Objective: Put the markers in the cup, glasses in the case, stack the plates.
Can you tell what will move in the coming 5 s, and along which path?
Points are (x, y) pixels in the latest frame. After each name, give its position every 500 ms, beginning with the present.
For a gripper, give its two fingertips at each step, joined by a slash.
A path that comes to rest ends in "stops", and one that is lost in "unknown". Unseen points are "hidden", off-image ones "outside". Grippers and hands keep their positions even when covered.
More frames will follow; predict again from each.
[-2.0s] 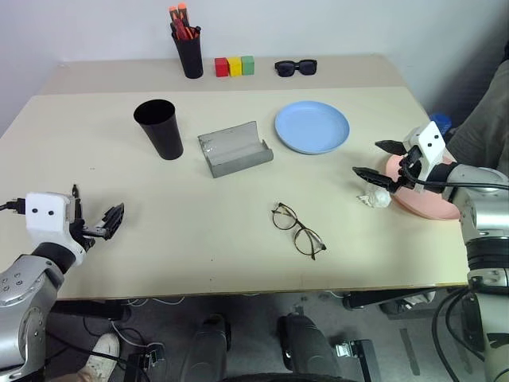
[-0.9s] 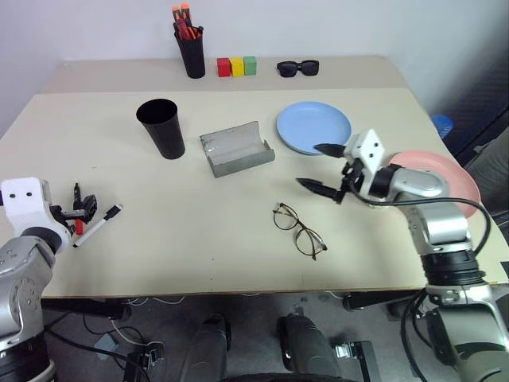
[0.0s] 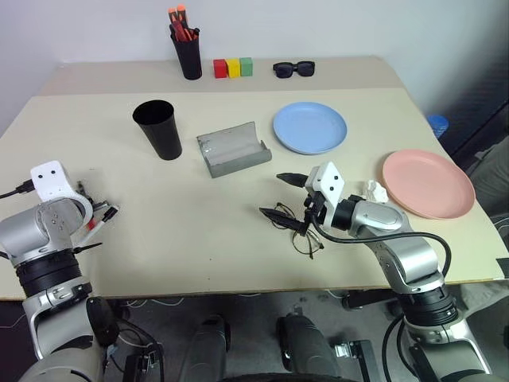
black marker with red cap: (86, 205) (52, 46) (146, 48) hidden (165, 125) (165, 125) (168, 124) (173, 123) hidden hidden (165, 125)
white marker with black cap: (97, 228) (105, 227) (99, 229) (99, 229) (99, 229) (98, 229) (86, 162) (102, 66) (154, 73) hidden (155, 129)
left gripper: (87, 199)/(81, 201) (57, 49)/(50, 49) (152, 49)/(146, 49) (140, 51)/(98, 61) (114, 159)/(65, 150) (113, 220)/(81, 207) (91, 164)/(84, 163) (108, 68)/(100, 70) (160, 70)/(142, 72) (189, 95)/(155, 94) (252, 173)/(226, 155)
right gripper: (258, 208)/(276, 176) (244, 174)/(268, 142) (247, 148)/(277, 122) (245, 149)/(275, 122) (261, 162)/(285, 133) (273, 204)/(286, 167) (269, 204)/(284, 169) (255, 191)/(272, 155) (245, 177)/(265, 142) (257, 184)/(276, 149) (287, 206)/(302, 169)

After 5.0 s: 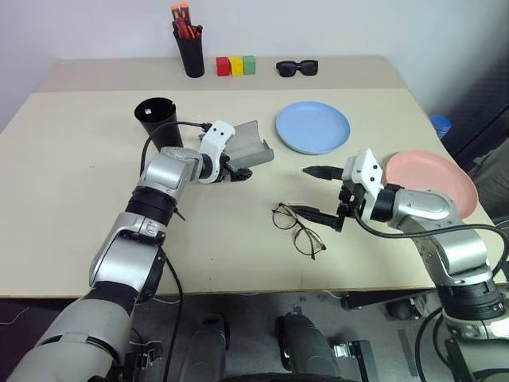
gray glasses case: (235, 150) (229, 154) (210, 204) (216, 212) (212, 213) (213, 213) (211, 213) (213, 213) (210, 216) (208, 224) (208, 233)
round tortoiseshell eyeglasses: (298, 230) (298, 230) (302, 232) (302, 232) (295, 223) (216, 209) (211, 212) (212, 216) (210, 219) (209, 223) hidden
left gripper: (252, 173)/(226, 155) (240, 169)/(235, 164) (203, 228)/(198, 220) (215, 229)/(214, 205) (181, 216)/(169, 196) (131, 244)/(112, 231) (151, 248)/(132, 234) (173, 193)/(150, 181) (204, 170)/(201, 166) (208, 197)/(204, 193) (208, 217)/(204, 213)
right gripper: (287, 206)/(302, 169) (295, 218)/(310, 182) (290, 232)/(305, 205) (289, 232)/(305, 208) (292, 220)/(294, 216) (213, 211)/(216, 207) (208, 213)/(211, 208) (219, 203)/(219, 175) (260, 216)/(264, 187) (292, 220)/(299, 194) (294, 177)/(309, 158)

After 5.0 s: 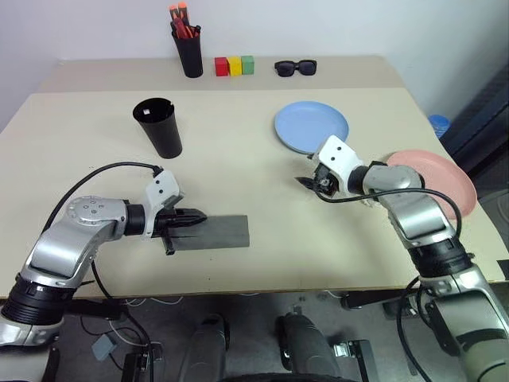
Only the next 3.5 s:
blue plate: (312, 127) (312, 127) (359, 143) (405, 159) (433, 179) stops
crumpled white tissue: (373, 194) hidden hidden hidden (373, 194) (373, 194) (393, 166) hidden
left gripper: (208, 217)/(204, 213) (205, 213)/(203, 210) (220, 211)/(218, 208) (235, 210)/(233, 206) (243, 213)/(241, 210) (259, 221)/(257, 218) (261, 232)/(258, 229) (197, 183)/(194, 181)
right gripper: (294, 177)/(309, 158) (301, 156)/(304, 146) (347, 174)/(348, 166) (394, 192)/(393, 186) (401, 201)/(416, 167) (371, 208)/(382, 188) (393, 176)/(398, 166) (370, 163)/(391, 139)

